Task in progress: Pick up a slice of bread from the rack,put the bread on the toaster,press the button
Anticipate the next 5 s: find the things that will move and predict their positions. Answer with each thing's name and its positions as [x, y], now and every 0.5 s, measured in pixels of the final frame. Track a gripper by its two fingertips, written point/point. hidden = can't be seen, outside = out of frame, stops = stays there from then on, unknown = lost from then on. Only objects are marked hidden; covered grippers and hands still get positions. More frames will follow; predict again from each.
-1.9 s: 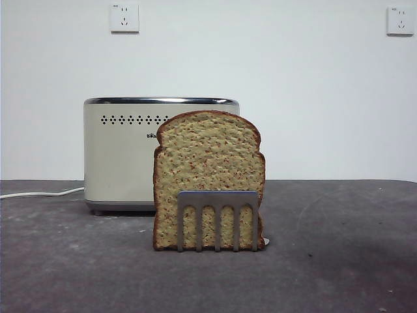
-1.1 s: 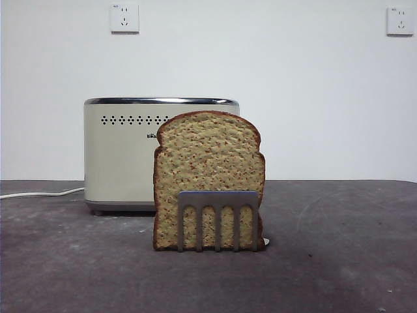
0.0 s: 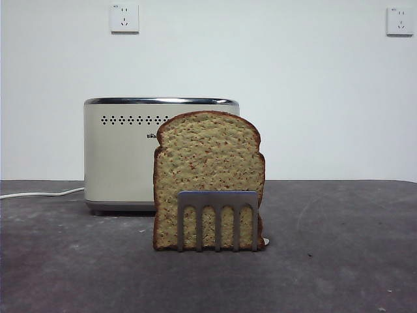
slice of bread: [209, 181] [209, 181] [209, 181] [209, 181] [210, 181] [218, 109] [180, 40] [161, 27] [161, 58] [164, 81] [164, 112]
left gripper: outside outside [158, 9]/[160, 6] [204, 135]/[202, 129] [208, 133]/[207, 130] [214, 61]/[212, 59] outside outside [156, 31]/[155, 30] [162, 52]/[161, 51] [163, 55]/[150, 51]

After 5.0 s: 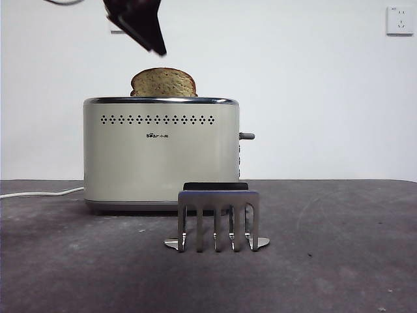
slice of bread: [164, 112] [164, 112] [164, 112] [164, 112] [164, 127] [164, 133] [164, 136] [163, 123] [163, 110] stops
gray toaster lever: [248, 136] [248, 136] [248, 136] [248, 136] [248, 152] [248, 159] [248, 163] [248, 149] [248, 134] stops
right gripper: outside [320, 26]/[319, 23] [266, 77]/[265, 74] [249, 120]/[247, 118] [246, 147]/[244, 145] [246, 154]/[244, 152] [246, 158]/[245, 156] [258, 109]/[257, 107] [270, 56]/[268, 53] outside outside

